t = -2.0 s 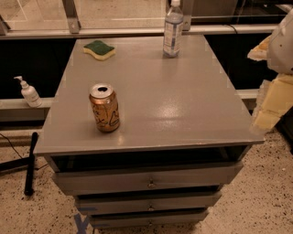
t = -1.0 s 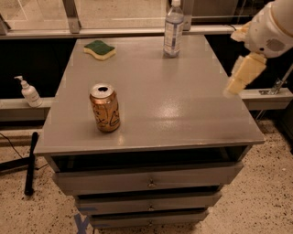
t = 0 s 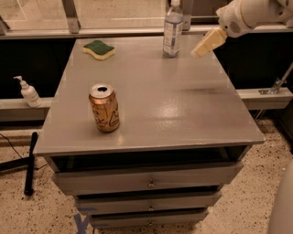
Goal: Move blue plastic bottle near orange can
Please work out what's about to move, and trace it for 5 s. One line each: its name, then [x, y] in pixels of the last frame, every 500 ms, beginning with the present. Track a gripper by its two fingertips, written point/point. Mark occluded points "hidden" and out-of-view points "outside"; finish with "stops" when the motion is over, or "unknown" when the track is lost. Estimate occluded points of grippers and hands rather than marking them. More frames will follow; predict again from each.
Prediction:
clear plastic bottle with blue label: [173, 31] [173, 31] [173, 31] [173, 31] [173, 31] [173, 31] [173, 31] [174, 29] [174, 27] [175, 25] [180, 23]
robot gripper with yellow fingers: [194, 54]/[217, 12] [188, 47]/[218, 10] [185, 45]/[216, 10] [178, 45]/[210, 14] [170, 41]/[201, 16] [168, 41]/[197, 18] [166, 42]/[192, 21] [166, 38]/[184, 24] [166, 34]/[176, 27] [167, 32]/[177, 24] [171, 30]/[182, 22]

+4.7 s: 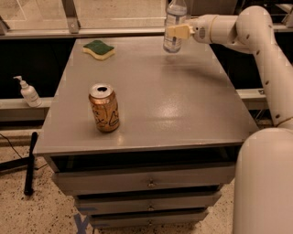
clear plastic bottle with blue label: [175, 25] [182, 22] [190, 20] [184, 22] [171, 37] [159, 54] [147, 73] [139, 86] [136, 89] [133, 91] [132, 92]
robot gripper with yellow fingers: [167, 31]/[178, 23] [173, 29]/[184, 21] [179, 28]/[190, 20] [174, 30]/[184, 21] [163, 46]/[173, 35] [152, 66]/[161, 52] [141, 86]/[150, 68] [133, 101]/[142, 79] [130, 105]/[140, 81] [128, 109]/[137, 83] [127, 116]/[139, 81]

